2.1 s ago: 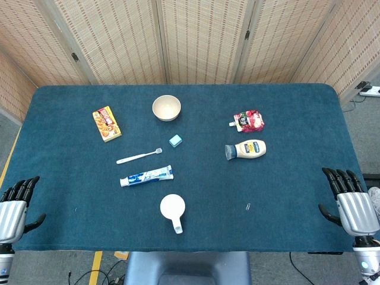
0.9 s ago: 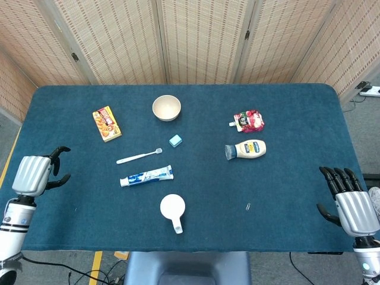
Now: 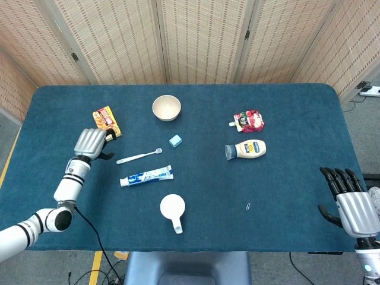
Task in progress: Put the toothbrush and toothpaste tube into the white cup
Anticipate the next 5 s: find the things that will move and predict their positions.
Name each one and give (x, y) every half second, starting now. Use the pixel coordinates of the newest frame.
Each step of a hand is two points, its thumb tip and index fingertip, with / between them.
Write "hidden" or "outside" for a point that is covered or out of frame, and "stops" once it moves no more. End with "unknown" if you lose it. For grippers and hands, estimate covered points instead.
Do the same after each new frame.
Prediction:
white toothbrush: (140, 156) (140, 156) (140, 156) (140, 156) (141, 158) (141, 159) (140, 157) (141, 156) (142, 156) (154, 174) (167, 197)
left robot hand: (113, 154)/(115, 139) (128, 159)/(129, 147) (135, 161)/(136, 152) (138, 162)/(139, 154) (139, 163)/(141, 157) (140, 164)/(142, 157) (139, 162)/(141, 156) (139, 161)/(142, 155) (142, 158)/(144, 153) (155, 177)/(158, 172) (169, 200)/(172, 195)

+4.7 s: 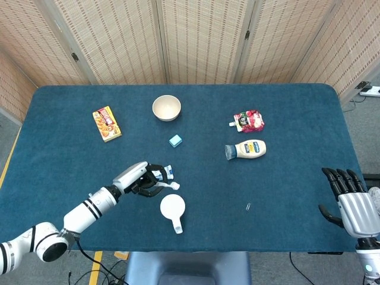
white toothbrush: (160, 184) (172, 205) (173, 208) (173, 207) (177, 208) stops
left robot hand: (162, 187)/(166, 182) (173, 208)/(177, 204) (175, 211)/(178, 207) (170, 210)/(180, 199) (157, 187)/(165, 176) (147, 174)/(154, 161) (147, 178)/(154, 165) (149, 184)/(156, 174) (150, 188)/(156, 178) (151, 187)/(155, 177) (151, 179)/(154, 169)

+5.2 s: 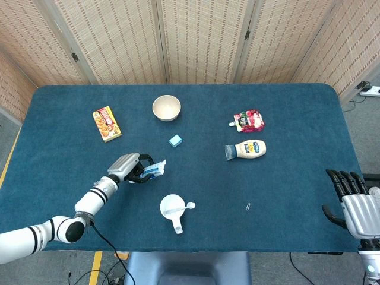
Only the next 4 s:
blue and white toothpaste tube: (148, 172) (151, 170) (156, 177) (165, 190) (170, 197) (171, 200) (172, 198) (168, 201) (168, 202)
left robot hand: (151, 175)/(153, 164) (149, 173)/(151, 159) (151, 182)/(155, 163) (160, 195)/(166, 178) (166, 202)/(173, 187) (166, 205)/(173, 188) (165, 204)/(178, 179) (141, 182)/(150, 160) (88, 170)/(91, 152)

